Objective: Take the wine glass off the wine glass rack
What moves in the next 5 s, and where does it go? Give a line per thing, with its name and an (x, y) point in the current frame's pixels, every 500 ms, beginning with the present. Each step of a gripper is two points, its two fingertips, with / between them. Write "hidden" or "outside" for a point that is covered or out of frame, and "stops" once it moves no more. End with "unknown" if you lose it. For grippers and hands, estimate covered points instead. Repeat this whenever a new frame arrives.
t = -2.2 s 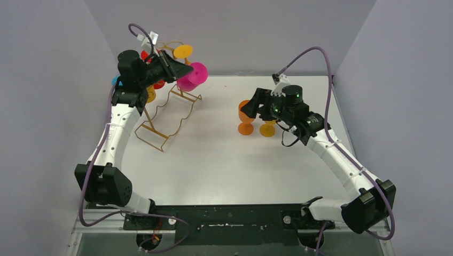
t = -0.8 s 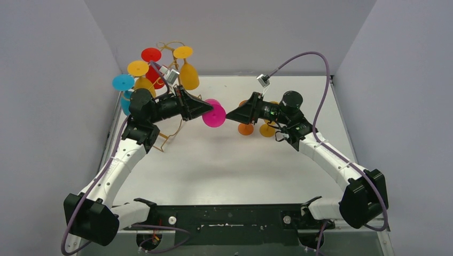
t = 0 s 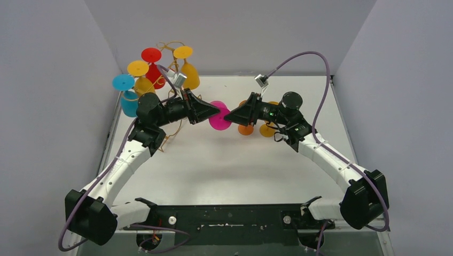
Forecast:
pink wine glass: (219, 115) (224, 116) (228, 111) (227, 110) (227, 110) (226, 111) (224, 113) (221, 118) (216, 122) (223, 127) (227, 130)
robot's left gripper: (220, 109)/(220, 109) (220, 110)/(224, 116) (223, 120)/(224, 124) (229, 119)/(230, 121) (231, 125)/(231, 126) (231, 123)/(231, 123) (228, 133)/(228, 134) (219, 146)/(219, 147) (209, 151)/(208, 153) (211, 157)/(211, 158) (212, 157)/(211, 159)
robot's right gripper: (224, 117)/(225, 115) (227, 114)/(227, 114) (230, 113)/(230, 113) (229, 115)/(229, 114) (228, 116)/(228, 115) (228, 116)/(229, 115) (232, 112)/(236, 105) (242, 102)/(253, 94) (249, 99)/(251, 96) (231, 116)/(228, 113) (235, 119)/(233, 118)

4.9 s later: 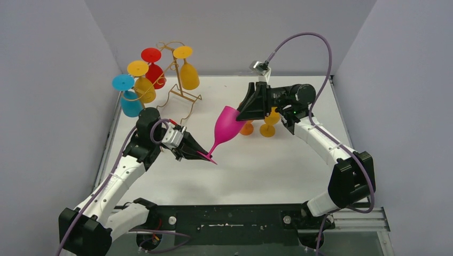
pink wine glass: (227, 129) (227, 130) (228, 131) (225, 134) (229, 120) (242, 125) (267, 129) (301, 127) (292, 121) stops
robot's left gripper: (212, 157)/(211, 158) (211, 157)/(211, 159) (211, 157)/(210, 160) (212, 148)/(206, 163) (206, 133)/(203, 158) (195, 112)/(204, 135) (186, 101)/(200, 118) (184, 99)/(199, 115) (181, 99)/(198, 113) (179, 102)/(196, 115) (179, 101)/(196, 115)
robot's right gripper: (235, 119)/(232, 117) (234, 121)/(233, 121) (234, 123)/(233, 123) (233, 129)/(232, 128) (239, 119)/(239, 118) (240, 121)/(241, 120) (260, 127)/(262, 127) (296, 122)/(297, 122) (288, 115)/(289, 115) (286, 111)/(288, 111) (286, 109)/(289, 109)

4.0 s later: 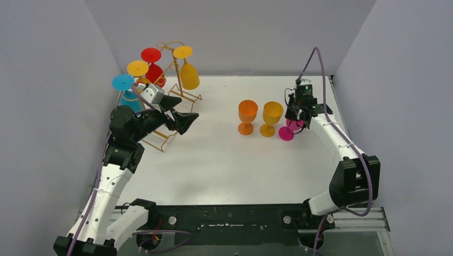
robot's left gripper: (182, 99)/(198, 113) (179, 102)/(196, 115) (179, 101)/(196, 115) (179, 101)/(196, 115) (179, 100)/(197, 113) (182, 87)/(199, 97) (179, 64)/(196, 63) (172, 50)/(187, 47) (172, 54)/(184, 51) (175, 56)/(183, 54) (175, 54)/(178, 53)
robot's right gripper: (288, 115)/(289, 115) (286, 111)/(288, 111) (286, 109)/(289, 109) (285, 109)/(289, 109) (282, 105)/(286, 105) (283, 96)/(299, 98) (275, 103)/(290, 106) (273, 103)/(288, 107) stops

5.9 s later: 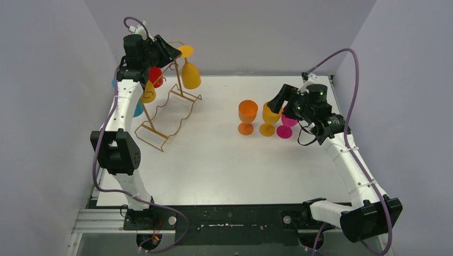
yellow wine glass: (189, 69) (188, 68) (188, 65) (190, 59) (192, 56) (194, 56) (195, 57) (199, 57) (204, 60) (210, 64) (215, 66)
gold wire glass rack: (166, 99) (166, 99) (166, 99) (168, 99) (170, 99) (171, 99) (173, 99) (176, 98) (179, 98) (181, 98) (184, 99)
red wine glass: (153, 69) (154, 69) (156, 69) (158, 69) (159, 69) (160, 69) (162, 69) (165, 68) (170, 68) (175, 69) (177, 69)
yellow wine glass: (143, 83) (143, 83) (144, 83) (146, 83) (148, 83) (150, 83) (153, 83) (156, 82) (160, 82) (164, 82) (165, 81)
blue wine glass: (128, 97) (128, 97) (129, 97) (132, 96) (135, 96) (137, 96) (139, 96) (144, 96) (147, 95) (150, 95) (151, 94)
robot's left gripper: (175, 56)/(180, 52) (177, 53)/(179, 51) (180, 50)/(181, 49) (183, 48)/(183, 47) (187, 47)/(188, 47) (188, 46)/(189, 45) (190, 46)/(191, 46) (193, 45)/(194, 45) (199, 46)/(199, 46) (208, 54)/(209, 54) (212, 55)/(213, 55)
robot's right gripper: (269, 104)/(284, 108) (267, 105)/(282, 109) (267, 105)/(282, 110) (267, 105)/(282, 110) (266, 106)/(281, 110) (266, 105)/(281, 110) (266, 105)/(281, 111) (266, 106)/(280, 111) (265, 106)/(280, 111) (260, 105)/(275, 110) (252, 105)/(266, 109)

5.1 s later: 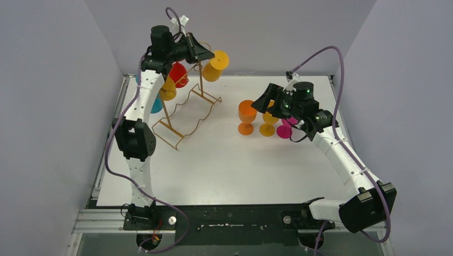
yellow wine glass: (215, 66) (218, 63) (227, 75) (238, 97) (234, 104) (229, 110) (227, 112) (225, 113) (223, 116) (222, 126) (221, 130)
robot's left gripper: (214, 55)/(214, 55) (216, 53)/(217, 53) (225, 65)/(225, 65) (233, 89)/(233, 89) (228, 99)/(228, 99) (225, 115)/(226, 119) (229, 122)/(230, 124) (230, 125)/(230, 126) (227, 133)/(227, 134) (218, 157)/(218, 158) (214, 161)/(213, 162)
robot's right gripper: (252, 105)/(266, 109) (252, 106)/(266, 110) (252, 104)/(266, 107) (243, 100)/(248, 98) (238, 106)/(238, 105) (234, 112)/(235, 112) (231, 117)/(232, 116) (231, 117)/(231, 117) (230, 119)/(234, 113) (244, 101)/(251, 98) (232, 113)/(232, 112)

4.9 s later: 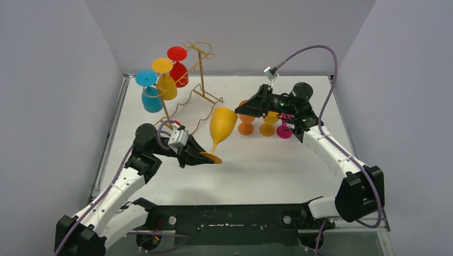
yellow wine glass: (222, 129) (220, 132) (220, 131) (222, 131) (224, 132) (228, 129) (238, 134) (263, 134) (283, 134) stops
robot's left gripper: (215, 160)/(215, 161) (209, 161)/(208, 163) (208, 161)/(208, 162) (208, 161)/(208, 162) (209, 154)/(206, 163) (209, 138)/(204, 163) (202, 125)/(206, 148) (194, 117)/(206, 130) (180, 125)/(196, 131) (147, 130)/(170, 124) (130, 131)/(153, 122)
robot's right gripper: (235, 110)/(235, 109) (230, 119)/(229, 118) (229, 118)/(228, 118) (228, 119)/(228, 120) (230, 120)/(229, 121) (229, 114)/(230, 114) (231, 130)/(232, 129) (256, 128)/(257, 128) (285, 129)/(286, 129) (282, 129)/(283, 129) (278, 127)/(283, 127)

